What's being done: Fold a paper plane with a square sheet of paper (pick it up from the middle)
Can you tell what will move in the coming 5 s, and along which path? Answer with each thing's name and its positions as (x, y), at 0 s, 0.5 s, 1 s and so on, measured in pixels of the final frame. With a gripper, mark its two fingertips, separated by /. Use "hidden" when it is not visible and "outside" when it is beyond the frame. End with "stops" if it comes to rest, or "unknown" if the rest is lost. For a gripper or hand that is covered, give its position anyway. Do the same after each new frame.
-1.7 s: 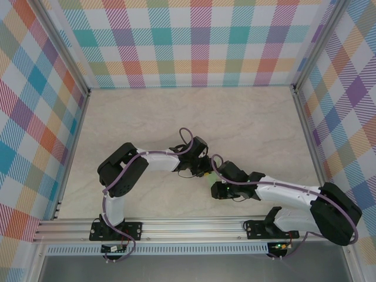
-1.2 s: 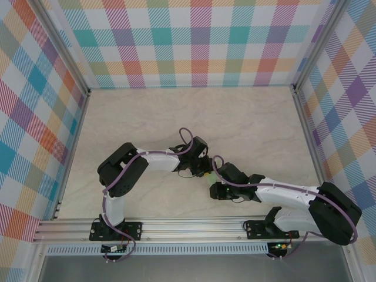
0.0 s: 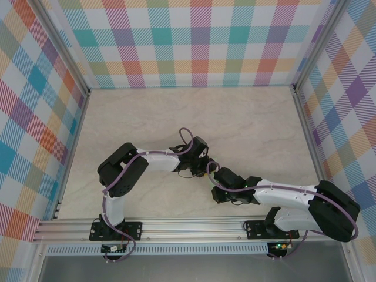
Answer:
robot's right gripper: (215, 194)/(217, 193) (218, 187)/(223, 188) (216, 189)/(219, 190) (216, 190)/(216, 191) (214, 192)/(214, 192) (215, 195)/(215, 195) (214, 192)/(215, 192) (211, 192)/(211, 193) (210, 190)/(211, 190) (211, 198)/(211, 198) (213, 188)/(214, 189)

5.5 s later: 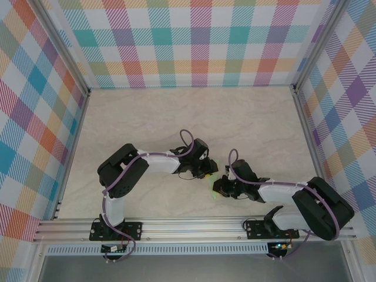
robot's left gripper: (212, 174)/(217, 172) (207, 166)/(215, 163) (201, 168)/(206, 167) (200, 166)/(204, 164) (200, 163)/(205, 162) (195, 155)/(199, 153) (190, 144)/(195, 142) (203, 163)/(207, 162) (203, 165)/(207, 164) (201, 163)/(207, 162) (206, 167)/(211, 166)

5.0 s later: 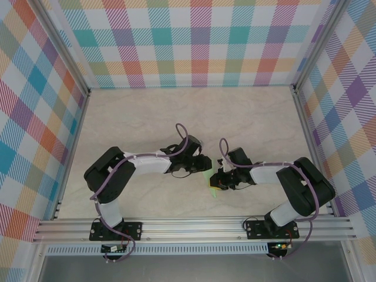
robot's left gripper: (206, 167)/(211, 166) (206, 171)/(210, 170) (203, 167)/(207, 166) (196, 159)/(201, 158) (198, 153)/(203, 151) (202, 166)/(207, 164) (202, 165)/(207, 164) (202, 165)/(206, 164) (201, 166)/(207, 164) (194, 163)/(210, 162) (195, 171)/(210, 169)
robot's right gripper: (209, 186)/(209, 186) (209, 186)/(209, 186) (209, 186)/(209, 186) (209, 186)/(209, 186) (209, 186)/(209, 186) (208, 183)/(208, 183) (203, 179)/(204, 180) (207, 185)/(208, 185) (213, 182)/(217, 184) (224, 177)/(231, 181) (223, 178)/(232, 181)

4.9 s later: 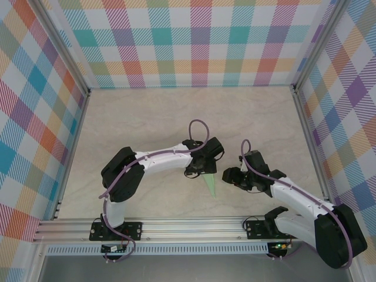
green folded paper: (207, 173) (207, 173) (205, 174) (204, 175) (203, 175) (203, 175) (202, 175) (203, 170) (203, 162) (202, 157) (202, 157)
robot's left gripper: (194, 170)/(210, 169) (197, 172)/(207, 171) (198, 173)/(198, 173) (194, 175)/(195, 175) (195, 174)/(195, 174) (194, 174)/(194, 174) (193, 174)/(194, 174) (189, 173)/(193, 172) (168, 167)/(176, 164) (162, 169)/(170, 165) (163, 171)/(171, 167)
robot's right gripper: (223, 177)/(232, 181) (222, 179)/(231, 183) (218, 180)/(226, 183) (208, 176)/(216, 179) (203, 178)/(211, 181) (200, 180)/(207, 181) (201, 182)/(206, 182) (204, 181)/(205, 181) (205, 161)/(207, 161) stops

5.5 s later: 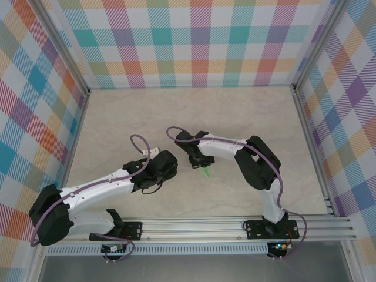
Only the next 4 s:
robot's left gripper: (163, 172)/(171, 168) (163, 172)/(171, 168) (164, 171)/(172, 168) (161, 168)/(170, 165) (144, 164)/(158, 159) (113, 164)/(133, 152) (100, 152)/(121, 142) (108, 145)/(128, 138) (114, 143)/(134, 139)
robot's right gripper: (203, 163)/(205, 163) (203, 161)/(204, 160) (202, 163)/(206, 162) (210, 144)/(222, 143) (235, 145)/(256, 148) (250, 141)/(272, 148) (254, 143)/(274, 146) (247, 139)/(266, 139) (248, 136)/(268, 136)

